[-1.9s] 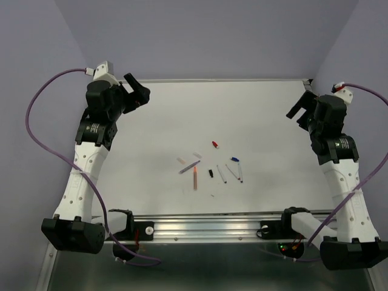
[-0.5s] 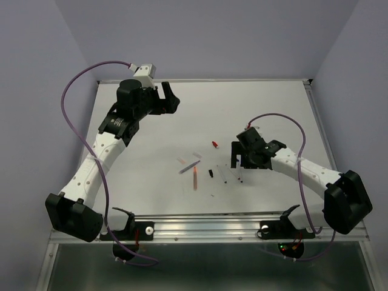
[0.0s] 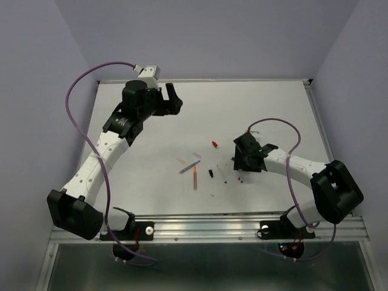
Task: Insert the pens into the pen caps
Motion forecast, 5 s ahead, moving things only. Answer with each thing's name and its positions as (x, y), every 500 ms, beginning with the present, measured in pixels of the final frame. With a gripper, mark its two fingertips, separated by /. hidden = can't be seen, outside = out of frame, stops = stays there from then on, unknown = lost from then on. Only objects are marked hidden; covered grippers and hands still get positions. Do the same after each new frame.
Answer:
white pen with blue tip: (240, 173) (242, 173) (243, 173) (252, 160) (261, 150) (263, 150) stops
blue pen cap: (235, 159) (235, 159) (235, 159) (235, 159) (235, 159) (235, 159) (235, 159) (235, 159) (235, 159) (235, 159) (237, 149)
robot's left gripper: (162, 101)/(182, 102) (167, 106)/(186, 106) (175, 113)/(194, 112) (191, 126)/(211, 122) (220, 146)/(238, 138) (226, 153)/(241, 142) (230, 160)/(241, 152) (231, 163)/(240, 157) (231, 161)/(238, 157) (232, 158)/(234, 157) (235, 152)/(237, 151)
robot's right gripper: (237, 167)/(250, 168) (239, 170)/(245, 171) (242, 172)/(243, 172) (252, 163)/(252, 163) (279, 144)/(279, 144) stops

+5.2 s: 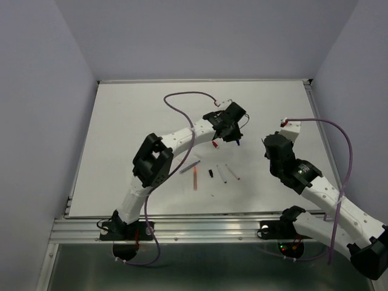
white pen with blue tip: (266, 150) (255, 147) (240, 143) (224, 139) (222, 135) (220, 132) stops
blue pen cap: (238, 142) (228, 129) (220, 121) (212, 113) (213, 115) stops
robot's left gripper: (236, 139)/(238, 138) (222, 95)/(224, 95) (216, 112)/(218, 112) (210, 108)/(211, 107) (213, 111)/(214, 111) stops
robot's right gripper: (274, 143)/(275, 143) (228, 150)/(228, 150) (218, 140)/(218, 140) (221, 136)/(221, 136) (218, 128)/(218, 128) stops

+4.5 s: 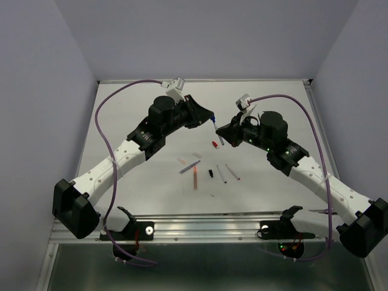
white pen with blue tip: (218, 134) (219, 134) (219, 135) (219, 132) (219, 130) (223, 128) (227, 125) (230, 120) (231, 112) (232, 105) (233, 101)
blue pen cap: (213, 118) (213, 118) (213, 117) (213, 117) (214, 117) (219, 116) (224, 112) (228, 108) (229, 100) (230, 93) (230, 90)
robot's left gripper: (211, 113)/(213, 113) (211, 112)/(213, 112) (211, 112)/(213, 111) (211, 112)/(213, 112) (212, 113)/(213, 112) (217, 113)/(219, 113) (225, 105)/(227, 106) (228, 105)/(229, 105) (229, 97)/(231, 97) (230, 90)/(231, 90) (230, 87)/(232, 88)
robot's right gripper: (215, 131)/(216, 130) (216, 130)/(216, 130) (216, 132)/(217, 132) (216, 129)/(216, 129) (216, 126)/(216, 126) (219, 125)/(219, 124) (226, 115)/(226, 115) (226, 114)/(226, 114) (227, 105)/(227, 104) (228, 96)/(228, 96) (229, 94)/(230, 94)

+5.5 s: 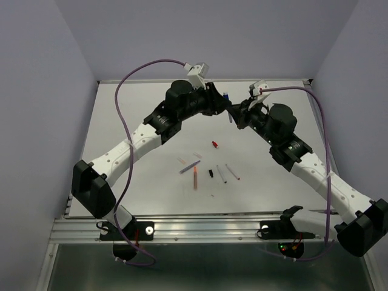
white pen with blue tip: (229, 110) (230, 115) (246, 109) (250, 112) (250, 120) stops
blue pen cap: (226, 96) (229, 101) (246, 96) (250, 97) hidden hidden (248, 113) stops
white pen with red tip: (233, 172) (233, 172) (233, 172) (233, 172) (233, 172) (233, 172) (233, 172) (233, 172) (233, 172) (239, 166) (248, 157)
robot's left gripper: (225, 102)/(231, 103) (213, 108)/(230, 108) (191, 110)/(207, 108) (181, 126)/(199, 123) (180, 135)/(197, 131) (179, 135)/(196, 132) (178, 133)/(195, 130) (176, 137)/(194, 133) (176, 141)/(193, 137) (176, 143)/(193, 138) (180, 143)/(198, 138)
robot's right gripper: (226, 106)/(226, 106) (231, 109)/(231, 109) (245, 105)/(245, 105) (249, 112)/(250, 112) (246, 119)/(250, 119) (243, 115)/(259, 115) (248, 111)/(265, 114) (225, 153)/(243, 152) (227, 173)/(243, 169) (229, 171)/(232, 171) (236, 165)/(236, 165)

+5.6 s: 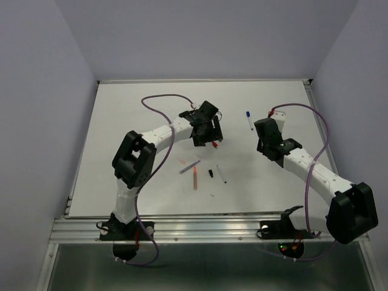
white pen with red tip: (259, 145) (260, 145) (261, 145) (262, 143) (260, 133) (250, 120) (239, 136) (226, 150) (225, 151) stops
red pen cap: (215, 145) (215, 145) (215, 145) (214, 141) (211, 128) (209, 127) (211, 159) (212, 163) stops
robot's left gripper: (205, 144)/(220, 140) (207, 147)/(220, 143) (210, 146)/(219, 144) (216, 146)/(217, 146) (211, 121)/(212, 121) (211, 145)/(212, 146) (210, 161)/(211, 161) (211, 165)/(212, 165) stops
robot's right gripper: (266, 144)/(266, 144) (268, 144)/(268, 144) (268, 144)/(269, 144) (269, 143)/(269, 143) (264, 132)/(264, 132) (246, 108)/(246, 108) (227, 142)/(227, 142) (224, 149)/(224, 149) (222, 151)/(222, 151) (222, 152)/(222, 152) (222, 154)/(221, 154)

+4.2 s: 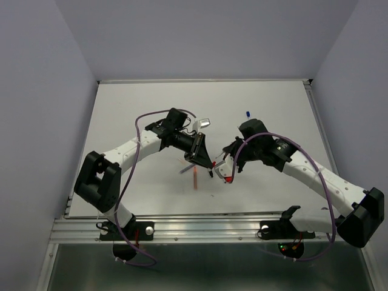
red pen cap: (213, 165) (213, 165) (213, 165) (213, 165) (213, 165) (213, 165) (213, 165) (215, 165) (219, 164) (221, 159) (221, 157)
robot's left gripper: (212, 167)/(213, 167) (212, 167)/(213, 167) (211, 168)/(212, 167) (211, 168)/(212, 167) (211, 168)/(212, 167) (211, 167)/(212, 167) (211, 167)/(212, 167) (213, 167)/(213, 167) (217, 166)/(218, 165) (223, 160)/(224, 159) (224, 157)/(225, 157)

